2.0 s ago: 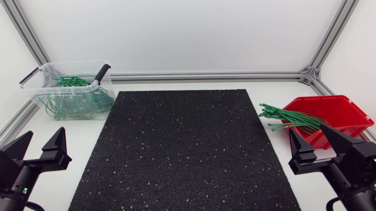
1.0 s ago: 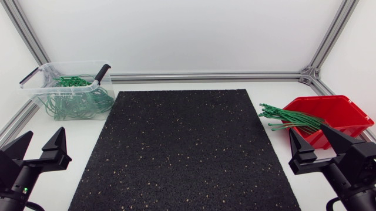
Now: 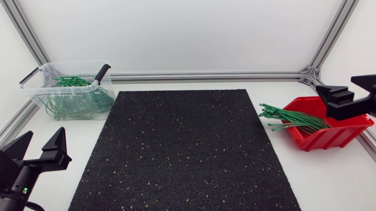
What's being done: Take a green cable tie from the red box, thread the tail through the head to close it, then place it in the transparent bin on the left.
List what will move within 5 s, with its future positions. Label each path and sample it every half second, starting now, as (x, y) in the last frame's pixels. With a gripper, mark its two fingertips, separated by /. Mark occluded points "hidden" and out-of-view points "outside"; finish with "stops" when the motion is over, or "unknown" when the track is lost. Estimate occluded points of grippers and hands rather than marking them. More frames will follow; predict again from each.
green cable tie: (300, 126) (300, 126) (300, 126) (300, 126) (300, 126) (300, 126) (305, 126) (314, 126) (312, 127) (291, 128) (258, 147)
robot's left gripper: (33, 132)/(67, 128) (33, 132)/(67, 128) (33, 132)/(67, 128) (33, 132)/(67, 128) (33, 132)/(67, 128) (33, 132)/(67, 128) (33, 132)/(67, 128) (33, 132)/(67, 128) (34, 132)/(68, 128) (40, 132)/(73, 130) (45, 123)/(74, 116)
robot's right gripper: (312, 88)/(351, 78) (295, 119)/(315, 100) (289, 140)/(300, 117) (282, 146)/(289, 126) (281, 137)/(284, 129) (282, 133)/(284, 125) (286, 128)/(287, 126) (292, 124)/(292, 124) (298, 110)/(298, 110) (273, 110)/(273, 110) (234, 119)/(234, 119)

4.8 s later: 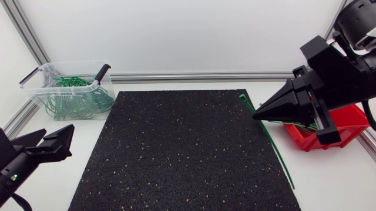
green cable tie: (270, 139) (239, 158) (221, 157) (207, 151) (198, 142) (192, 140) (190, 141) (190, 140) (191, 141) (190, 141) (181, 141)
robot's left gripper: (46, 130)/(76, 125) (66, 112)/(90, 109) (118, 102)/(136, 106) (160, 92)/(172, 97) (175, 86)/(186, 86) (183, 80)/(191, 77) (187, 78)/(190, 76) stops
robot's right gripper: (250, 118)/(250, 118) (213, 128)/(213, 128) (198, 120)/(198, 120) (187, 113)/(187, 113) (184, 88)/(184, 88) (181, 93)/(181, 93) (181, 93)/(181, 93) (183, 92)/(183, 92) (183, 91)/(183, 91) (182, 92)/(182, 92) (179, 93)/(180, 93)

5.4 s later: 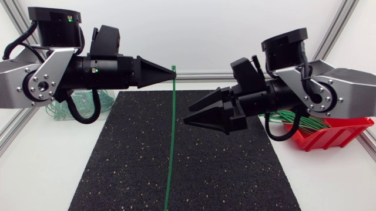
green cable tie: (172, 141) (157, 148) (144, 150) (144, 149) (145, 151) (146, 153) (147, 154) (147, 154) (148, 154) (148, 156) (152, 149)
robot's left gripper: (176, 78)/(176, 78) (159, 87)/(159, 87) (151, 87)/(151, 87) (151, 87)/(151, 87) (155, 91)/(155, 91) (157, 94)/(157, 94) (157, 94)/(157, 94) (159, 95)/(159, 95) (159, 95)/(159, 95) (152, 97)/(152, 97) (151, 107)/(151, 107)
robot's right gripper: (182, 123)/(187, 108) (201, 136)/(211, 112) (194, 133)/(200, 100) (179, 136)/(169, 108) (155, 180)/(135, 165) (147, 199)/(127, 191) (140, 200)/(133, 197) (137, 196)/(135, 194) (135, 194)/(135, 193) (134, 191)/(134, 191) (138, 189)/(138, 189)

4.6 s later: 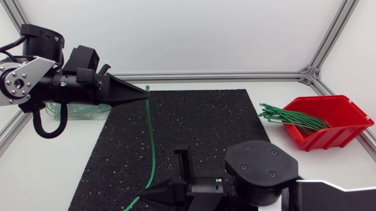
green cable tie: (148, 157) (153, 147) (158, 136) (161, 127) (162, 126) (169, 131) (174, 138) stops
robot's left gripper: (150, 98)/(150, 98) (153, 106)/(153, 106) (163, 105)/(163, 105) (166, 100)/(166, 100) (163, 98)/(163, 98) (164, 102)/(164, 102) (166, 106)/(166, 106) stops
robot's right gripper: (137, 194)/(137, 194) (139, 185)/(139, 185) (150, 159)/(150, 159) (150, 115)/(150, 115) (150, 122)/(150, 122) (161, 129)/(161, 129) (164, 132)/(164, 132) (166, 131)/(166, 131) stops

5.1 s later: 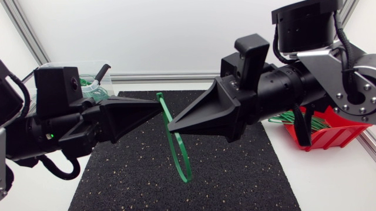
green cable tie: (175, 138) (175, 137) (175, 137) (175, 136) (173, 135) (173, 135) (173, 135) (173, 135) (177, 139) (181, 142) (178, 139)
robot's left gripper: (166, 107)/(166, 107) (167, 108)/(167, 108) (167, 107)/(167, 107) (166, 106)/(166, 107) (165, 105)/(165, 105) (165, 105)/(165, 105) (166, 105)/(166, 105) (168, 108)/(169, 109) (172, 113)/(173, 114) (178, 122)/(178, 123) (170, 118)/(171, 118)
robot's right gripper: (165, 129)/(165, 129) (165, 126)/(165, 126) (165, 125)/(165, 125) (165, 125)/(165, 125) (163, 126)/(163, 126) (162, 125)/(162, 125) (162, 125)/(162, 125) (163, 124)/(163, 124) (164, 120)/(164, 120) (168, 120)/(169, 122) (179, 95)/(182, 115)

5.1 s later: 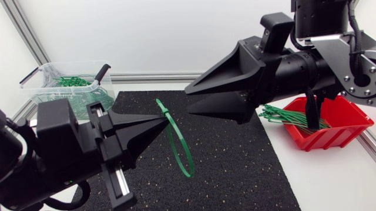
green cable tie: (177, 139) (189, 151) (191, 147) (168, 130) (144, 113) (115, 92) (62, 51) (57, 56) (65, 73) (72, 89) (72, 89)
robot's left gripper: (170, 121)/(171, 121) (183, 134)/(184, 135) (185, 132)/(186, 132) (188, 133)/(188, 134) (195, 148)/(196, 149) (98, 78)/(98, 78) (41, 36)/(41, 36) (59, 76)/(75, 76) (35, 74)/(67, 75) (42, 108)/(76, 111) (42, 125)/(76, 127)
robot's right gripper: (182, 90)/(184, 111) (174, 99)/(176, 115) (170, 114)/(172, 122) (171, 119)/(171, 119) (169, 120)/(169, 120) (184, 112)/(202, 111) (195, 110)/(218, 102) (209, 113)/(233, 101) (254, 108)/(282, 97) (280, 120)/(312, 111) (289, 126)/(323, 122)

